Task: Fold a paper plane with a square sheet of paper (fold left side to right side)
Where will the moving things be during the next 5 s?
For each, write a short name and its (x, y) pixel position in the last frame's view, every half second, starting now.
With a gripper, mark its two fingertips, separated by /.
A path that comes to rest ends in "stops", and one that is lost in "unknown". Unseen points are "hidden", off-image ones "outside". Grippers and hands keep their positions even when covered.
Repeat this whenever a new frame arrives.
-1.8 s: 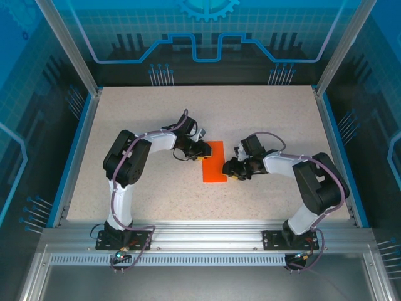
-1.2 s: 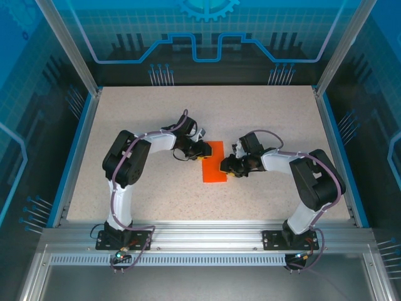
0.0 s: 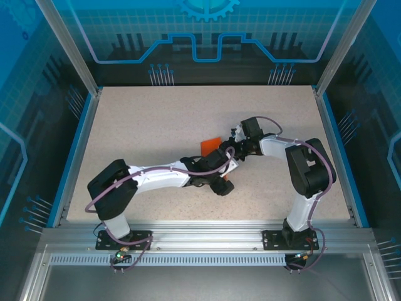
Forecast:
robot's left gripper: (219, 174)/(229, 187) (217, 169)/(228, 183) (220, 173)/(223, 177) (221, 172)/(221, 173) (213, 168)/(214, 168) (208, 165)/(209, 165) (205, 163)/(206, 163) stops
robot's right gripper: (218, 153)/(221, 155) (217, 153)/(220, 155) (218, 154)/(221, 156) (222, 147)/(227, 150) (232, 157)/(235, 159) (223, 178)/(224, 179) stops

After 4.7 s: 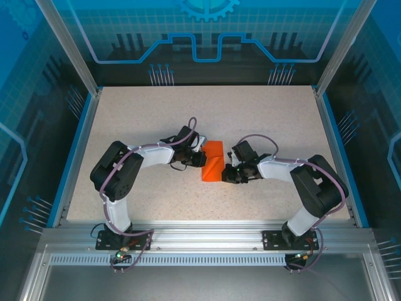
robot's left gripper: (203, 162)/(204, 162) (204, 162)/(204, 162) (203, 163)/(204, 164) (203, 164)/(204, 164) (204, 164)/(204, 164) (204, 163)/(205, 164) (203, 163)/(205, 164) (200, 157)/(206, 159) (209, 169)/(213, 170) (207, 174)/(211, 175) (205, 177)/(208, 177)
robot's right gripper: (223, 179)/(224, 179) (223, 179)/(224, 179) (223, 179)/(224, 180) (220, 171)/(221, 171) (212, 158)/(212, 158) (213, 162)/(213, 162) (215, 164)/(215, 164) stops

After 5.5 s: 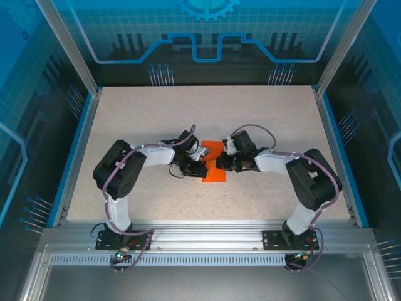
robot's right gripper: (216, 165)/(216, 165) (210, 171)/(211, 171) (210, 173)/(210, 173) (210, 172)/(211, 172) (210, 170)/(210, 170) (211, 171)/(211, 171) (214, 168)/(214, 168) (221, 163)/(221, 163) (226, 159)/(226, 159) (215, 164)/(215, 164) (215, 165)/(215, 165)

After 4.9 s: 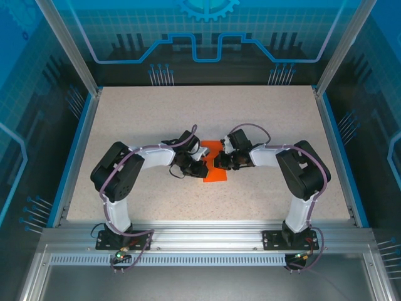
orange paper sheet: (214, 161) (214, 161) (214, 161) (215, 161) (216, 161) (217, 161) (217, 161) (217, 161) (217, 160) (216, 159) (215, 143)
robot's left gripper: (206, 177)/(206, 177) (208, 178)/(208, 178) (207, 179)/(207, 179) (205, 180)/(206, 180) (201, 183)/(202, 183) (199, 167)/(206, 167) (205, 161)/(211, 161) (208, 161)/(208, 161) (205, 160)/(207, 160) (201, 159)/(207, 160) (188, 145)/(202, 141)
robot's right gripper: (215, 165)/(215, 166) (215, 165)/(215, 165) (215, 166)/(215, 166) (216, 166)/(216, 166) (217, 166)/(217, 166) (221, 155)/(228, 156) (225, 164)/(238, 167) (220, 164)/(235, 168) (215, 162)/(226, 166) (215, 161)/(218, 163) (220, 146)/(221, 146)

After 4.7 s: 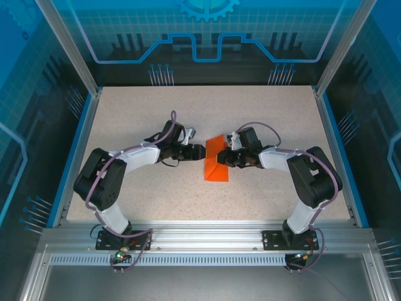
orange paper sheet: (216, 159) (214, 132) (212, 117) (212, 119) (211, 122) (207, 131) (202, 144) (203, 153) (209, 157) stops
robot's left gripper: (194, 156)/(205, 155) (190, 140)/(202, 137) (200, 135)/(207, 133) (204, 133)/(208, 132) (205, 133)/(206, 133) (206, 143)/(206, 143) (195, 155)/(195, 155) (204, 162)/(204, 162) (208, 163)/(215, 164) (202, 153)/(216, 150) (184, 157)/(200, 151)
robot's right gripper: (216, 160)/(217, 160) (220, 137)/(221, 137) (217, 124)/(217, 123) (215, 123)/(215, 123) (215, 126)/(216, 126) (235, 135)/(247, 136) (262, 148)/(284, 151) (264, 150)/(287, 154) (260, 154)/(281, 157) (245, 155)/(263, 158) (220, 148)/(239, 151)

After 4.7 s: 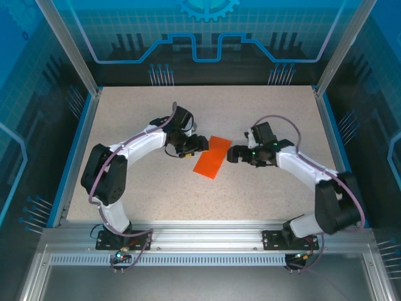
robot's left gripper: (194, 154)/(207, 150) (181, 153)/(197, 148) (178, 153)/(194, 147) (177, 155)/(193, 149) (185, 163)/(198, 157) (189, 166)/(201, 160) (193, 167)/(205, 160) (194, 168)/(206, 162) (197, 169)/(207, 164) (200, 166)/(205, 163) (203, 164)/(203, 164)
robot's right gripper: (230, 157)/(249, 160) (216, 146)/(236, 150) (204, 142)/(222, 144) (205, 141)/(223, 142) (209, 143)/(214, 143) (212, 146)/(215, 146) (213, 148)/(215, 148) (213, 148)/(215, 148) (213, 148)/(215, 148) (213, 148)/(215, 148) (213, 147)/(221, 147)

